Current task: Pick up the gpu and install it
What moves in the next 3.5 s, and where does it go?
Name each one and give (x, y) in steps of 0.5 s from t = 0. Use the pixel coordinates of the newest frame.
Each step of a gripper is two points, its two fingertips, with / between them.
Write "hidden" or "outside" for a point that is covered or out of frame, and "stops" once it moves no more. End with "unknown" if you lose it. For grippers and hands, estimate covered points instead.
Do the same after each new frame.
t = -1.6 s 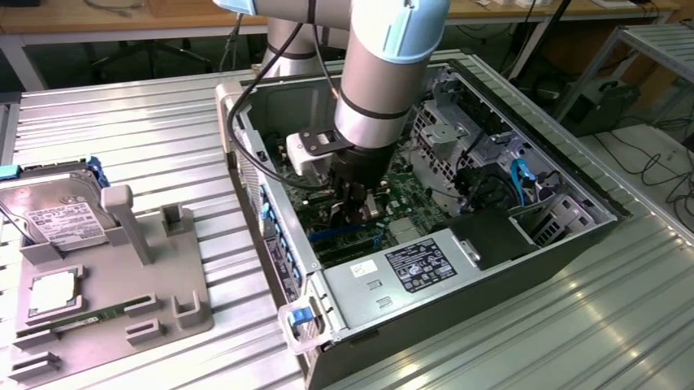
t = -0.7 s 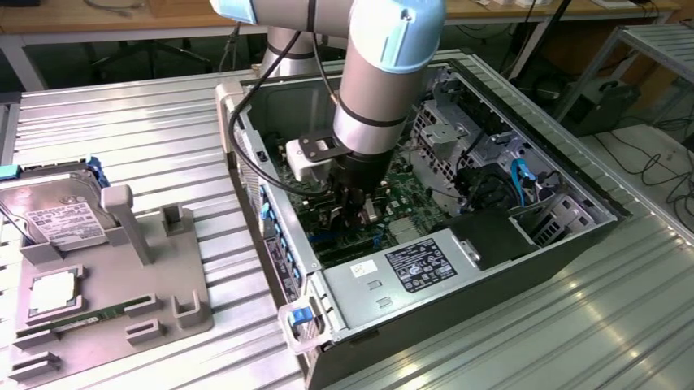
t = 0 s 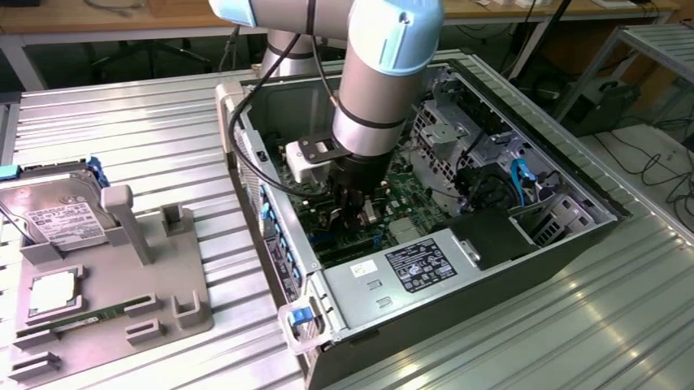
gripper: (337, 221)/(342, 230) (336, 223)/(341, 232) (336, 222)/(341, 232) (336, 217)/(343, 231) (339, 208)/(346, 222) (341, 197)/(349, 210) (343, 199)/(348, 208) (345, 203)/(345, 203)

